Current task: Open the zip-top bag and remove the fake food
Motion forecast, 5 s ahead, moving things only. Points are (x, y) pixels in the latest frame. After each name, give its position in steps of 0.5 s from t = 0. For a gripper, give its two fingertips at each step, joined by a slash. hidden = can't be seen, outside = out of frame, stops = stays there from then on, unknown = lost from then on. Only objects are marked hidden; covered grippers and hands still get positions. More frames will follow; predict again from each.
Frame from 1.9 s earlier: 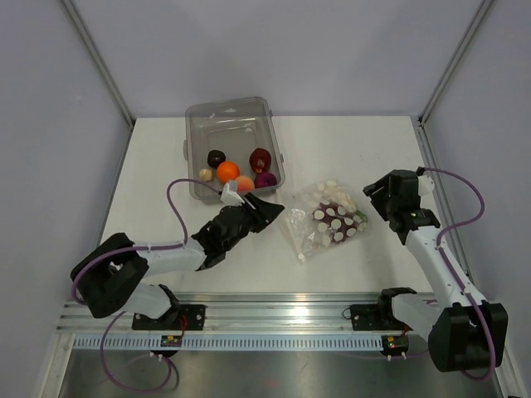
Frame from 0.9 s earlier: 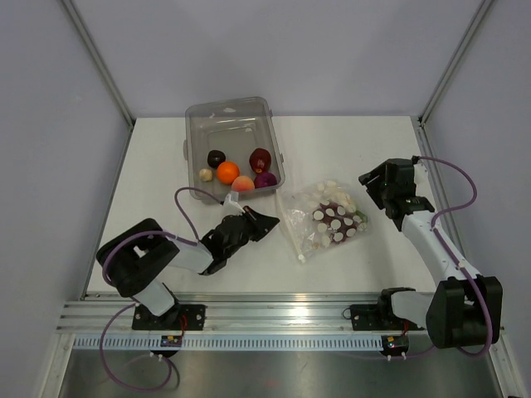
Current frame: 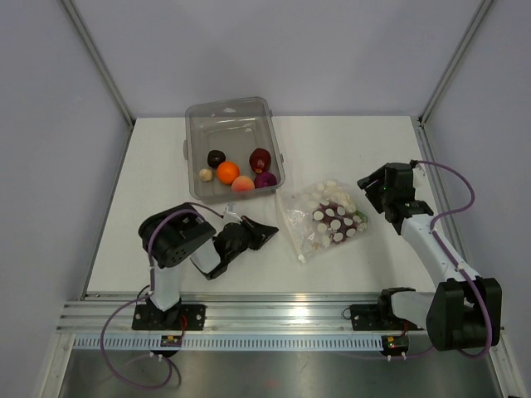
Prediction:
white radish with green leaves: (345, 203) (346, 203) (346, 203) (345, 203) (344, 202) (342, 202) (341, 201) (340, 201) (339, 200) (336, 199) (335, 196)
robot's left gripper: (277, 228)/(277, 228) (276, 226)/(276, 226) (288, 215)/(288, 214) (293, 216)/(299, 210) (303, 219)/(309, 212) (311, 217)/(317, 212) (310, 222)/(318, 215) (312, 218)/(315, 216) (309, 216)/(309, 216) (307, 213)/(307, 213) (309, 209)/(309, 209)
robot's right gripper: (360, 182)/(370, 196) (359, 181)/(369, 195) (356, 181)/(366, 195) (351, 184)/(361, 197) (345, 190)/(356, 202) (340, 190)/(351, 201) (337, 192)/(348, 202) (336, 192)/(347, 202) (335, 192)/(346, 202) (337, 188)/(351, 199) (334, 189)/(352, 199)

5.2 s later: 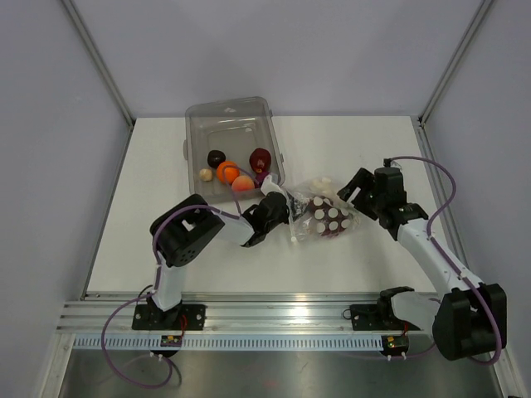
bunch of red grapes: (329, 216) (328, 215) (328, 215) (328, 214) (323, 208) (307, 206) (276, 189) (249, 154) (226, 127) (224, 130) (229, 149)
orange: (228, 172) (228, 172) (228, 172) (228, 172) (228, 172) (228, 172) hidden (228, 172) (228, 172) (227, 173) (219, 181)
robot's left gripper: (308, 206)/(308, 206) (307, 205)/(307, 205) (307, 206)/(307, 206) (307, 208)/(307, 208) (309, 198)/(309, 198) (296, 192)/(296, 192) (271, 176)/(271, 176) (240, 131)/(240, 131) (214, 109)/(214, 109) (215, 113)/(215, 113) (221, 130)/(222, 130)
robot's right gripper: (339, 193)/(358, 205) (341, 207)/(358, 222) (349, 212)/(354, 218) (359, 213)/(359, 213) (366, 203)/(366, 203) stops

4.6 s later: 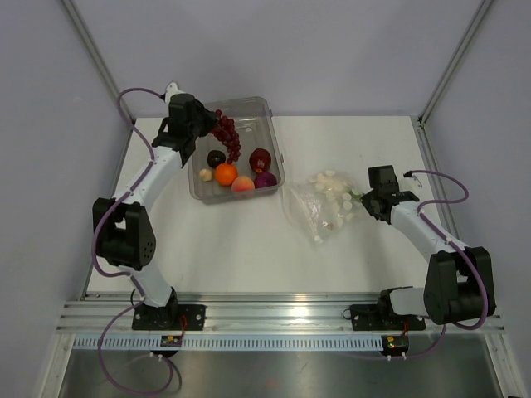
clear polka-dot zip-top bag: (324, 205) (324, 205) (324, 205) (324, 205) (324, 206) (326, 208) (330, 207) (332, 207) stops
bunch of red grapes: (227, 135) (230, 154) (232, 166) stops
white radish with green leaves: (339, 188) (339, 188) (339, 188) (340, 189) (341, 193) (342, 196) (344, 198) (346, 199) (348, 202) (347, 206) (343, 210)
orange: (226, 174) (216, 184) (210, 190) stops
robot's left gripper: (216, 116)/(216, 116) (222, 132)/(225, 129) (226, 152)/(234, 143) (251, 174)/(257, 169) (278, 202)/(278, 202) (293, 210)/(294, 210) (299, 204)/(303, 203) (301, 202)/(306, 201) (300, 209)/(306, 208) (304, 209)/(312, 207) (309, 204)/(320, 202)
robot's right gripper: (369, 204)/(369, 204) (368, 203)/(368, 203) (368, 203)/(368, 203) (368, 203)/(368, 203) (369, 206)/(369, 206) (368, 210)/(368, 210) (359, 216)/(365, 225) (363, 195)/(375, 210) (350, 176)/(366, 188) (339, 181)/(354, 191) (334, 187)/(348, 197)

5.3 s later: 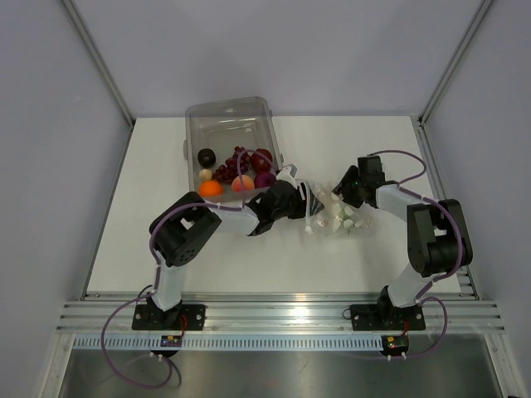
clear polka-dot zip-top bag: (336, 209) (335, 209) (333, 210) (331, 211) (329, 212) (326, 214) (325, 215) (325, 215) (326, 213) (319, 209) (316, 203)
white radish with green leaves: (340, 212) (338, 214) (336, 215) (331, 218) (328, 220) (325, 222) (323, 222) (322, 221) (321, 220) (316, 217) (313, 211)
robot's left gripper: (309, 208)/(323, 206) (309, 208)/(327, 206) (310, 207)/(329, 204) (314, 206)/(329, 203) (314, 206)/(328, 204) (312, 208)/(326, 205) (310, 207)/(323, 205) (311, 203)/(323, 201) (309, 202)/(322, 200) (295, 199)/(308, 197) (300, 190)/(313, 187)
robot's right gripper: (333, 192)/(344, 199) (333, 196)/(336, 199) (329, 197)/(329, 197) (327, 196)/(327, 196) (331, 196)/(336, 200) (337, 191)/(354, 202) (340, 198)/(357, 210) (335, 209)/(344, 216) (340, 212)/(340, 212) (348, 205)/(348, 206) (343, 192)/(361, 204)

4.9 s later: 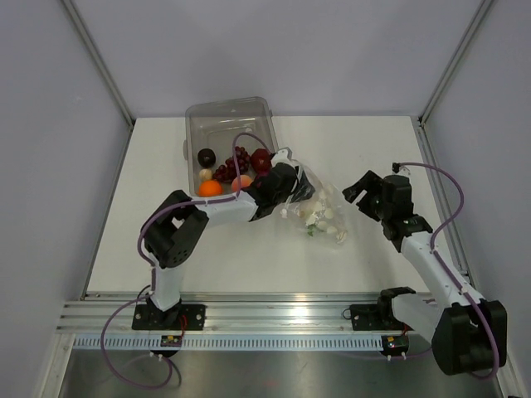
clear polka-dot zip-top bag: (315, 204) (318, 200) (318, 200) (321, 201) (324, 201) (325, 199) (324, 197) stops
white radish with green leaves: (313, 213) (313, 207) (312, 208) (312, 206) (308, 199) (299, 192) (288, 178) (258, 156) (229, 143) (218, 153) (222, 153)
robot's left gripper: (299, 191)/(312, 189) (302, 188)/(314, 185) (304, 187)/(316, 185) (303, 189)/(315, 186) (296, 181)/(307, 177) (288, 179)/(299, 174) (276, 162)/(287, 156) (239, 143)/(250, 135) (210, 133)/(220, 124) (204, 145)/(213, 136) (203, 147)/(219, 130)
robot's right gripper: (344, 191)/(361, 203) (333, 204)/(352, 212) (325, 214)/(338, 218) (334, 215)/(334, 215) (339, 216)/(339, 216) stops

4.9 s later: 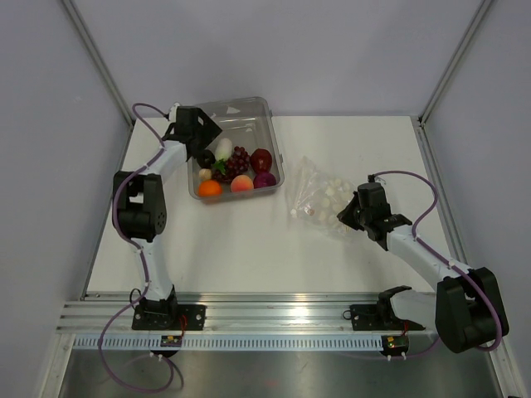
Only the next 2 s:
clear polka-dot zip-top bag: (321, 197) (326, 182) (330, 171) stops
robot's left gripper: (203, 147)/(218, 131) (208, 144)/(224, 126) (218, 180)/(235, 164) (206, 194)/(224, 182) (196, 197)/(215, 188)
robot's right gripper: (339, 216)/(339, 216) (341, 207)/(341, 207) (334, 182)/(350, 190) (337, 175)/(361, 187) (347, 184)/(371, 194)

